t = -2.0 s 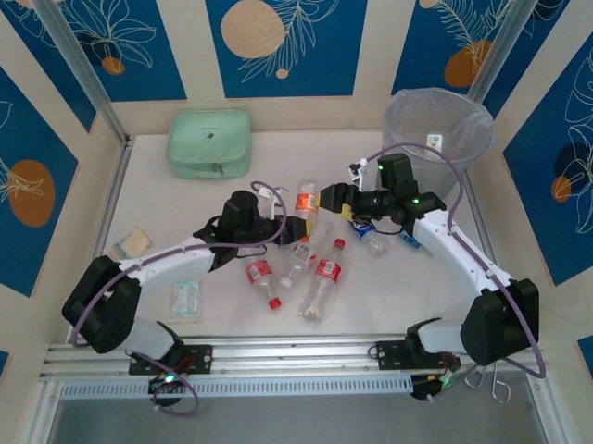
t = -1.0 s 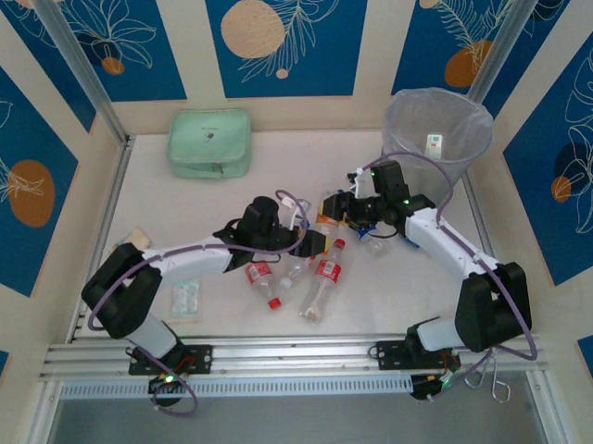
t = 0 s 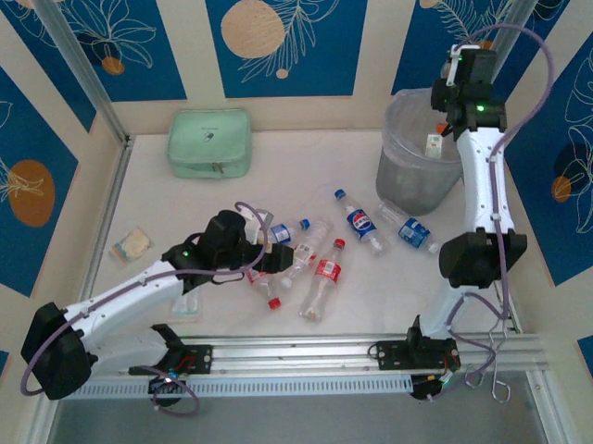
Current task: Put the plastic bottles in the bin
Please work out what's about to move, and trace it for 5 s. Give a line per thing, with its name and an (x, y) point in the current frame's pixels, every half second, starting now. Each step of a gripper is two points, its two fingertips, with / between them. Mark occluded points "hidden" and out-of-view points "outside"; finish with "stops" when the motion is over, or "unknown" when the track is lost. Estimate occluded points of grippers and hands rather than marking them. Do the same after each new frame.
orange-label bottle with orange cap: (448, 109) (444, 135) (439, 143) (428, 167) (419, 186) (418, 186) (418, 186) (418, 186) (418, 186) hidden hidden
red-label cola bottle: (258, 269) (258, 269) (258, 269) (258, 269) (258, 269) (258, 269) (251, 265) (244, 260) (239, 253) (264, 217) (298, 210)
robot's left gripper: (269, 246)/(292, 253) (260, 253)/(286, 258) (262, 256)/(289, 261) (261, 255)/(288, 260) (258, 254)/(286, 259) (241, 272)/(270, 270) (236, 284)/(263, 269) (249, 289)/(267, 278) (236, 277)/(251, 269) (263, 234)/(279, 235) (289, 231)/(301, 236)
robot's right gripper: (444, 89)/(460, 89) (442, 132)/(456, 132) (438, 148)/(451, 149) (426, 148)/(455, 151) (432, 143)/(449, 145) (430, 145)/(449, 148) (415, 120)/(451, 127) (380, 137)/(412, 144) (367, 161)/(391, 166) (333, 180)/(350, 185) (320, 178)/(336, 187)

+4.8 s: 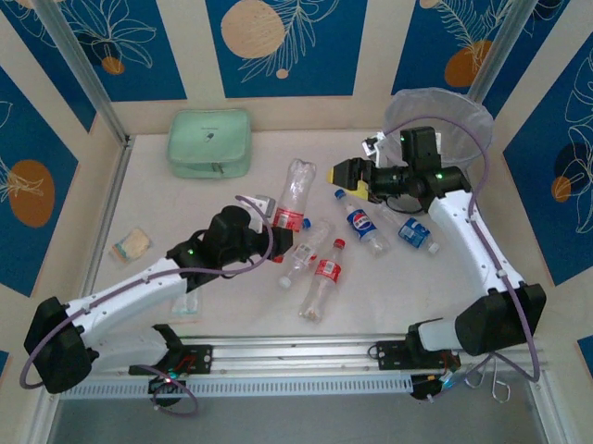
red-label cola bottle: (292, 206) (308, 216) (312, 216) (378, 149) (420, 140) (454, 136) (448, 140) (441, 146) (430, 163) (425, 164) (425, 164)
robot's left gripper: (278, 228)/(291, 231) (293, 235)/(304, 240) (297, 234)/(308, 239) (283, 231)/(309, 238) (282, 232)/(307, 236) (279, 234)/(305, 237) (272, 239)/(298, 241) (264, 243)/(291, 244) (263, 244)/(290, 245) (260, 241)/(289, 243) (265, 225)/(294, 233)
robot's right gripper: (328, 180)/(346, 189) (315, 174)/(331, 184) (315, 180)/(326, 184) (391, 111)/(407, 115) (472, 87)/(497, 89) (453, 109)/(475, 108) (435, 134)/(455, 133) (440, 137)/(459, 139) (438, 142)/(456, 145) (420, 138)/(453, 144) (414, 124)/(448, 133)

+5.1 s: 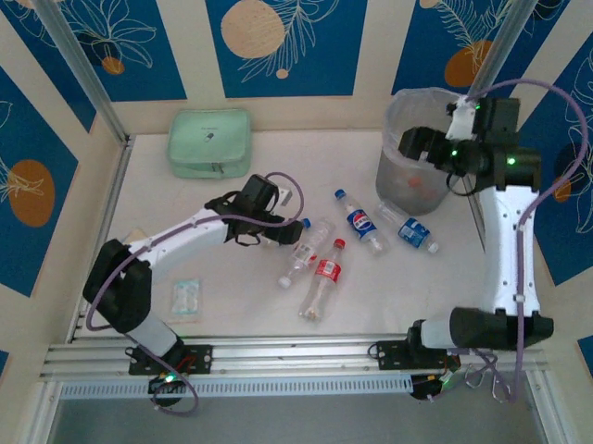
orange-label bottle with orange cap: (418, 186) hidden (418, 186) (418, 186) (418, 186) (418, 186) (418, 186) (418, 186) (420, 187) (419, 187) (417, 199)
red-label cola bottle: (425, 164) (425, 164) (425, 164) (425, 164) (425, 164) (425, 164) (425, 164) (424, 163) (423, 163) (421, 166) (423, 179)
Pepsi bottle: (362, 224) (362, 224) (362, 224) (361, 222) (356, 211) (383, 174) (421, 126) (440, 113) (444, 126) (436, 133) (429, 157)
translucent bin with plastic liner: (431, 150) (431, 150) (431, 150) (431, 150) (431, 150) (431, 150) (431, 150) (431, 150) (431, 150) (432, 151) (436, 163)
robot's left gripper: (268, 220)/(295, 231) (253, 237)/(280, 246) (247, 247)/(275, 253) stops
robot's right gripper: (404, 144)/(435, 154) (342, 195)/(367, 189) (333, 204)/(355, 196) (336, 204)/(351, 199) (334, 184)/(343, 181) (340, 154)/(348, 152) (438, 67)/(449, 68) (448, 81)/(457, 82) (452, 84)/(460, 85) (432, 118)/(439, 120) (425, 132)/(431, 133)

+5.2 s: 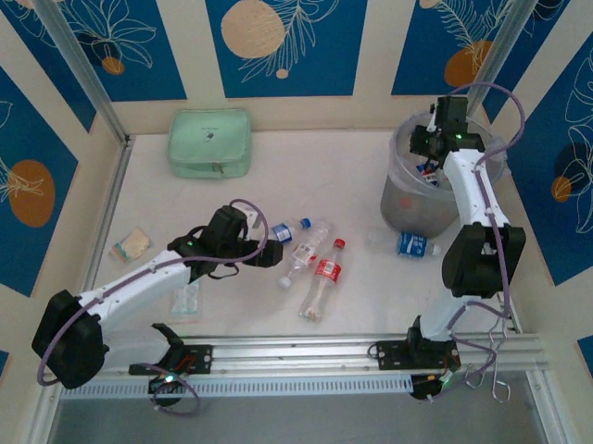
blue-label bottle with white cap: (402, 243) (413, 282) (422, 316) (425, 322) (426, 323) (427, 322) (427, 321) (420, 302) (414, 286) (412, 276) (400, 253)
robot's left gripper: (249, 245)/(278, 250) (249, 247)/(278, 251) (253, 243)/(282, 249) (330, 245)/(350, 262) (384, 286)/(399, 301) (398, 307)/(413, 323) (402, 313)/(411, 323) (377, 285)/(387, 291) (386, 272)/(404, 290) (382, 274)/(399, 294) (377, 274)/(388, 288)
robot's right gripper: (420, 143)/(425, 145) (412, 124)/(439, 130) (409, 134)/(440, 145) (403, 138)/(426, 153) (402, 135)/(423, 149) (407, 134)/(427, 149) (408, 132)/(427, 147) (408, 130)/(427, 144) stops

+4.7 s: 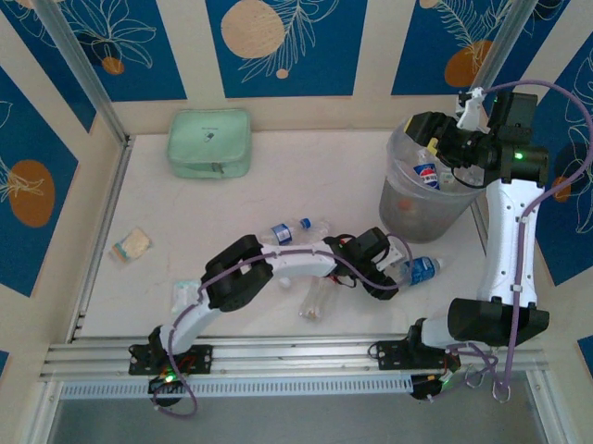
orange-label bottle with orange cap: (416, 212) (416, 212) (416, 212) (416, 212) (416, 212) (416, 212) (417, 212) (418, 213) (420, 211) (407, 200) (379, 198)
red-label cola bottle: (427, 191) (427, 191) (427, 191) (427, 191) (427, 191) (427, 191) (428, 193) (430, 195) (432, 199) (424, 205) (398, 204)
Pepsi bottle: (426, 172) (426, 172) hidden hidden (426, 172) (426, 172) (428, 173) (429, 175) (427, 177) (409, 178) (379, 179)
blue-label bottle with white cap: (411, 273) (394, 243) (364, 217) (329, 187) (335, 182) (420, 137) (451, 144) (453, 164) (447, 172) (426, 171) (394, 168)
translucent bin with plastic liner: (437, 176) (437, 176) (437, 176) (437, 176) (437, 176) (437, 176) (439, 176) (440, 177) (442, 179) (422, 179) (392, 179)
robot's left gripper: (381, 278)/(393, 293) (363, 254)/(375, 269) (303, 232)/(318, 242) (313, 211)/(328, 219) (320, 206)/(335, 213) (286, 206)/(315, 208) (274, 233)/(303, 234) (270, 242)/(299, 242) (268, 241)/(297, 241) (265, 242)/(293, 241) (259, 246)/(288, 248)
robot's right gripper: (408, 128)/(426, 142) (409, 128)/(426, 141) (377, 141)/(397, 152) (333, 150)/(350, 159) (343, 147)/(349, 150) (435, 83)/(447, 85) (458, 105)/(471, 104) (452, 138)/(463, 138) (441, 146)/(452, 147) (417, 145)/(426, 148) (392, 143)/(403, 148)

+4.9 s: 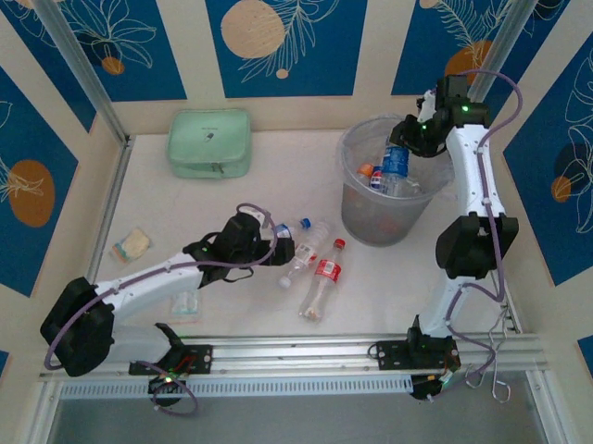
small water bottle with blue cap: (283, 233) (283, 233) (283, 233) (283, 233) (285, 218) (288, 200) (291, 181) (305, 174) (319, 162) (349, 156) (404, 159)
robot's left gripper: (260, 245)/(289, 246) (257, 243)/(287, 245) (264, 242)/(292, 247) (268, 219)/(289, 232) (271, 228)/(283, 238) (270, 217)/(281, 224) (276, 184)/(289, 188) (300, 178)/(308, 181) (301, 175)/(311, 177) (274, 195)/(296, 200) (264, 241)/(290, 244)
robot's right gripper: (393, 143)/(401, 147) (392, 135)/(413, 142) (394, 147)/(413, 154) (395, 168)/(411, 175) (401, 168)/(417, 175) (396, 169)/(409, 174) (356, 158)/(365, 161) (315, 153)/(326, 159) (312, 153)/(319, 157) (400, 110)/(414, 113) (436, 132)/(451, 138)

